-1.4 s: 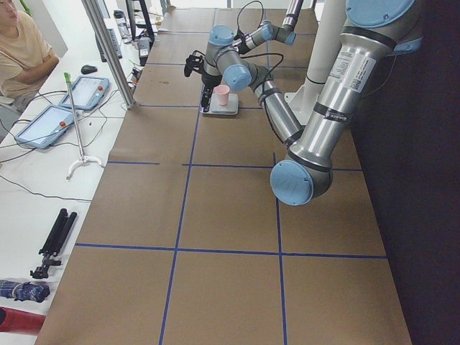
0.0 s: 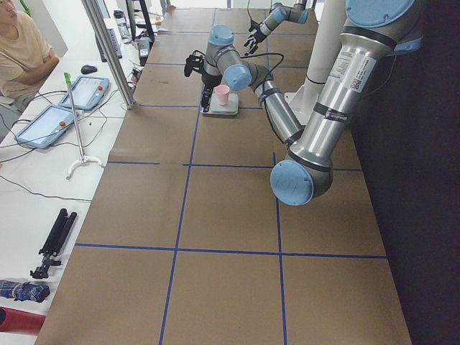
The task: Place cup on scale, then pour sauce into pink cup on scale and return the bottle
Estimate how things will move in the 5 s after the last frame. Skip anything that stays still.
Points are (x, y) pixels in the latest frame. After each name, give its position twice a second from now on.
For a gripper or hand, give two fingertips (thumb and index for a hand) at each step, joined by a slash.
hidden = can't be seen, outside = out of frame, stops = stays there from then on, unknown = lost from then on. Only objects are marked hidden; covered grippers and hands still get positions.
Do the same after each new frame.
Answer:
person's hand: outside outside outside outside outside outside outside outside (17, 33)/(20, 30) (21, 34)/(26, 30) (23, 34)/(29, 31)
robot's left gripper: (205, 107)/(209, 95) (203, 109)/(208, 97) (194, 121)/(200, 110) (169, 155)/(180, 144) (160, 212)/(175, 193) (177, 236)/(187, 214) (183, 225)/(192, 202) (188, 231)/(196, 208) (191, 242)/(198, 218) stops
robot's right gripper: (246, 56)/(246, 47) (247, 49)/(246, 40) (240, 30)/(238, 22) (236, 16)/(234, 10) (228, 5)/outside (229, 1)/outside (237, 3)/outside (240, 5)/outside (240, 9)/(237, 3) stops

